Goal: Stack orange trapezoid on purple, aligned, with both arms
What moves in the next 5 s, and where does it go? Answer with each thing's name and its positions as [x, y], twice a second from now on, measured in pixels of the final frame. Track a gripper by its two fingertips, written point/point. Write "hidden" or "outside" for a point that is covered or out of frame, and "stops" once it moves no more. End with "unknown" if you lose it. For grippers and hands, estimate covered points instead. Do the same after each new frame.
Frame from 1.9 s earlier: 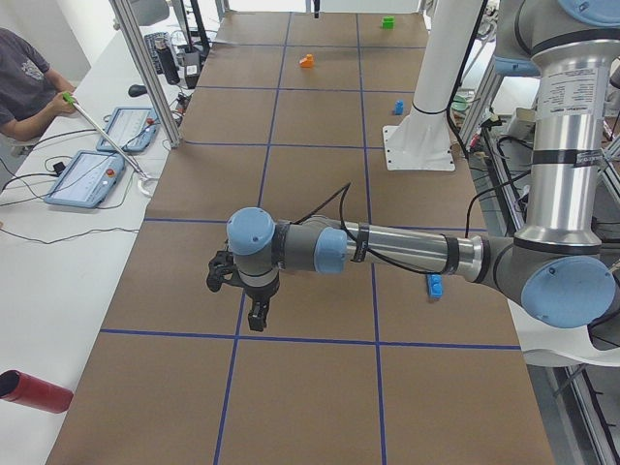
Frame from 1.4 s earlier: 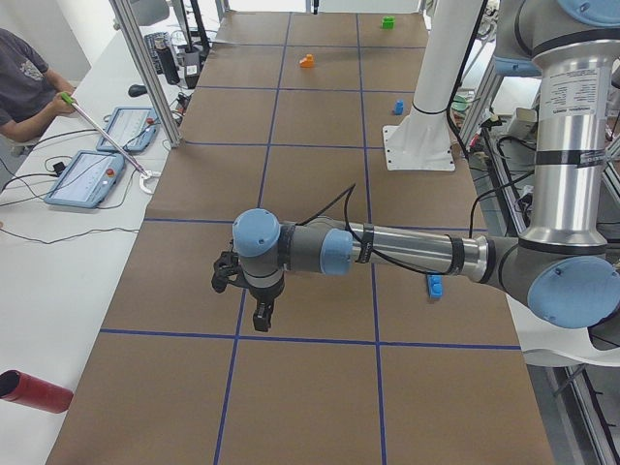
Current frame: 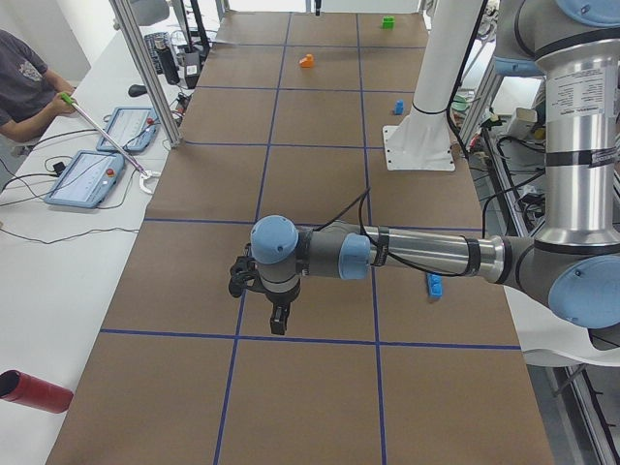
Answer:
purple trapezoid block: hidden hidden [281, 262] [281, 262] [281, 262] [278, 255] [274, 244] [271, 231] [280, 192] [294, 160] [309, 133]
robot's left gripper: [282, 327]/[290, 293] [290, 316]/[296, 283] [293, 283]/[298, 253] [298, 272]/[303, 246] [300, 271]/[305, 248] [298, 272]/[304, 252] [296, 262]/[299, 254] [287, 239]/[289, 232] [301, 182]/[302, 175] [321, 145]/[321, 139] [322, 138]/[322, 133]

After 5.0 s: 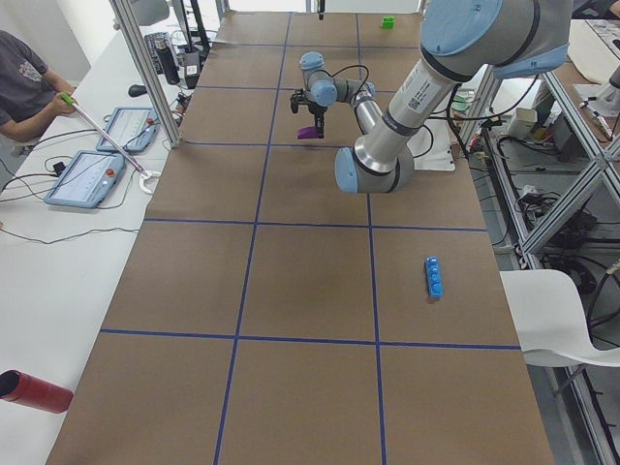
robot's left gripper: [322, 138]/[322, 133] [321, 142]/[321, 137] [321, 144]/[322, 139] [321, 146]/[321, 141] [320, 146]/[321, 138] [312, 141]/[314, 127] [312, 140]/[313, 125] [312, 139]/[313, 125] [311, 139]/[313, 125] [311, 141]/[313, 126] [311, 145]/[312, 130]
robot's right gripper: [320, 19]/[318, 13] [320, 19]/[317, 13] [320, 20]/[318, 14] [321, 22]/[318, 16] [321, 25]/[318, 19] [318, 38]/[317, 31] [311, 54]/[311, 45] [308, 61]/[308, 53] [308, 69]/[308, 61] [306, 69]/[306, 64] [305, 65]/[305, 61]

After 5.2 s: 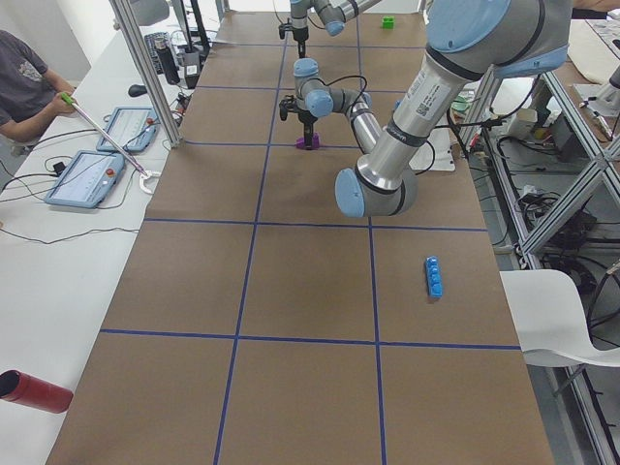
robot's left gripper: [309, 150]/[311, 134] [309, 173]/[313, 156] [310, 189]/[315, 172] stops
robot's right gripper: [302, 65]/[302, 62] [296, 81]/[296, 78] [306, 109]/[305, 104] [312, 128]/[312, 123] [313, 132]/[313, 127] stops

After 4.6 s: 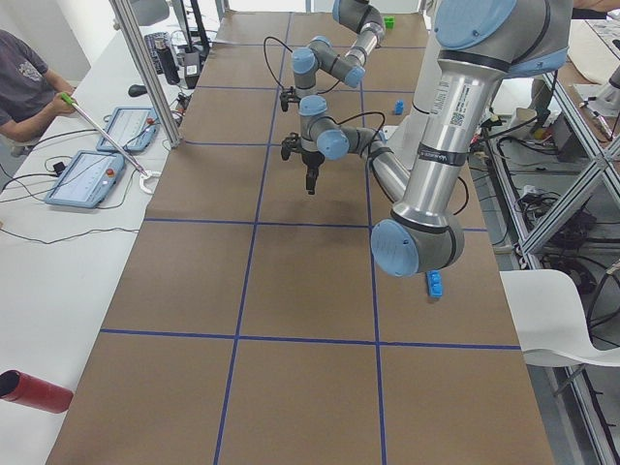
robot's left gripper: [312, 193]/[316, 176] [312, 193]/[316, 176] [312, 193]/[316, 176] [312, 192]/[316, 174] [312, 192]/[316, 175] [312, 191]/[316, 174] [311, 191]/[315, 173] [304, 196]/[310, 179] [289, 222]/[299, 202] [281, 269]/[292, 242] [288, 303]/[294, 271]
robot's right gripper: [311, 136]/[311, 130] [313, 137]/[313, 131] [314, 138]/[314, 132] [314, 137]/[313, 132] [313, 137]/[313, 132] [313, 137]/[313, 130] [310, 125]/[310, 112] [307, 85]/[308, 74] [306, 50]/[304, 40] [315, 25]/[312, 16] [319, 11]/[317, 3]

